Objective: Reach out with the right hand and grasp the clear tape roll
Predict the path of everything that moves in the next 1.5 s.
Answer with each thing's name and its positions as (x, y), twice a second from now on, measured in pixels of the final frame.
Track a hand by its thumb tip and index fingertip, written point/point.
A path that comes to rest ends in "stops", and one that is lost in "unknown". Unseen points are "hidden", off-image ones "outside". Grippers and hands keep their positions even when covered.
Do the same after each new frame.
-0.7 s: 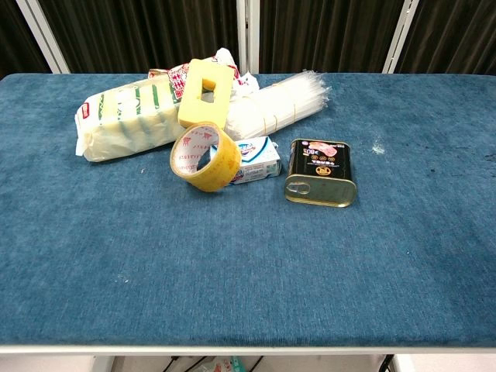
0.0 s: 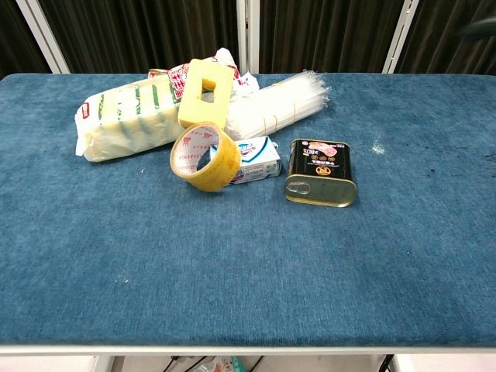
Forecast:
yellowish clear tape roll: (205, 157) (205, 157) (208, 158) (187, 139)
white robot hand with black fingers: (494, 139)/(457, 34) (311, 169)/(242, 108) (237, 179)/(193, 154) (219, 161)/(199, 145)

